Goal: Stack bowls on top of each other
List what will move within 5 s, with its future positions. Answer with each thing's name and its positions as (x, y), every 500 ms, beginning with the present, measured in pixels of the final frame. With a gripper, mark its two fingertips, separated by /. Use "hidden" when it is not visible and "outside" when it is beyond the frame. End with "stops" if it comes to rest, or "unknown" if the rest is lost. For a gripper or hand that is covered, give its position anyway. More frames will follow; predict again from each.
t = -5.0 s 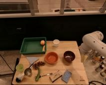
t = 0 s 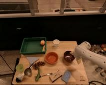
dark purple bowl: (69, 56) (70, 56) (70, 56) (71, 56) (71, 56) (72, 56) (72, 56) (73, 56) (73, 56) (74, 56) (74, 56)
robot's right gripper: (78, 63)/(71, 54) (78, 64)/(70, 55) (78, 64)/(71, 55) (78, 65)/(71, 56) (79, 65)/(71, 56) (79, 65)/(72, 57) (79, 65)/(73, 58) (78, 64)/(75, 60) (77, 62)/(77, 62) stops

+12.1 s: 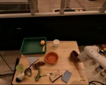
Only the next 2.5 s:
robot's right gripper: (78, 62)/(77, 62) (78, 62)/(77, 62) (78, 62)/(77, 62) (78, 63)/(77, 61) (81, 66)/(75, 58) (81, 66)/(73, 58)

